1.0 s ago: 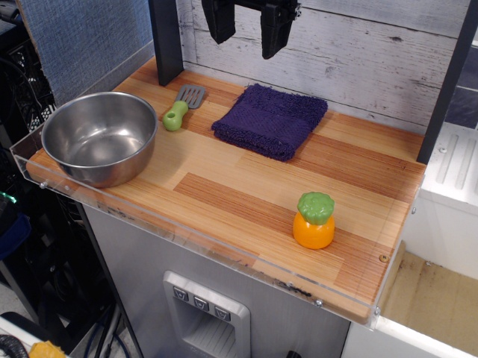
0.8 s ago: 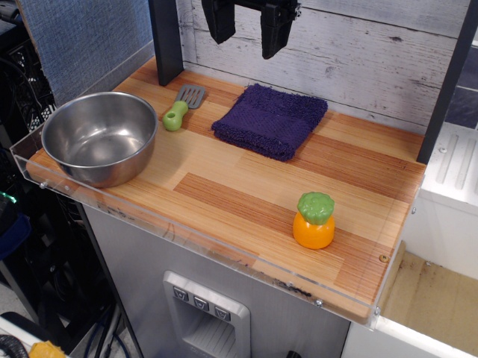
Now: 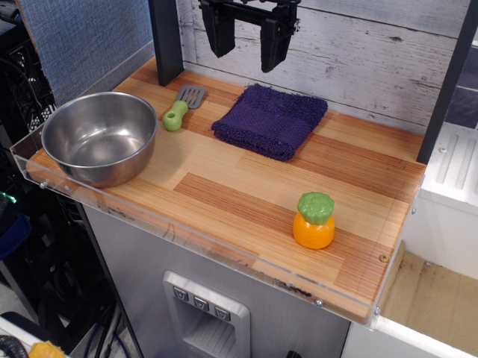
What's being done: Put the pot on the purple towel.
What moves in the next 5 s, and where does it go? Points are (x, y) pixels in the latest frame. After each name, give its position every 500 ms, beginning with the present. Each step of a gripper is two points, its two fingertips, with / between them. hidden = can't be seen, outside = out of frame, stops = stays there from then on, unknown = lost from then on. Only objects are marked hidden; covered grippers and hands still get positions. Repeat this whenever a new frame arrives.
silver metal pot: (100, 139) (100, 139) (100, 139) (96, 137) (89, 135) (88, 127) (97, 84) (208, 75) (246, 90) (257, 93) (268, 95)
black robot gripper: (223, 54)/(269, 71) (147, 108)/(190, 128) (94, 151)/(134, 171) (105, 160)/(133, 174) (112, 158)/(126, 167) (116, 142)/(125, 147) (135, 98)/(144, 103) (240, 89)/(248, 93) (277, 106)/(285, 110) (287, 113)/(296, 118) (295, 116)/(308, 122)

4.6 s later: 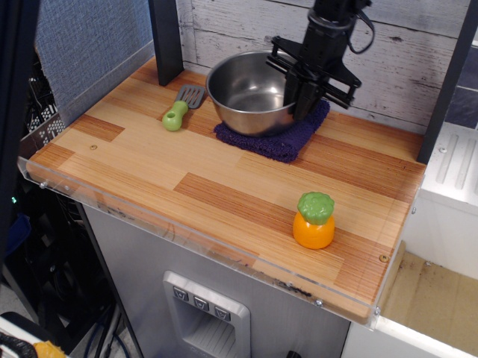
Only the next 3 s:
silver metal pot: (259, 93) (270, 96) (277, 98) stops
black robot gripper: (289, 115)/(298, 119) (297, 116)/(311, 123) (288, 100)/(314, 111) (257, 56)/(302, 74) (243, 46)/(292, 66) (233, 44)/(283, 65) (223, 42)/(273, 64)

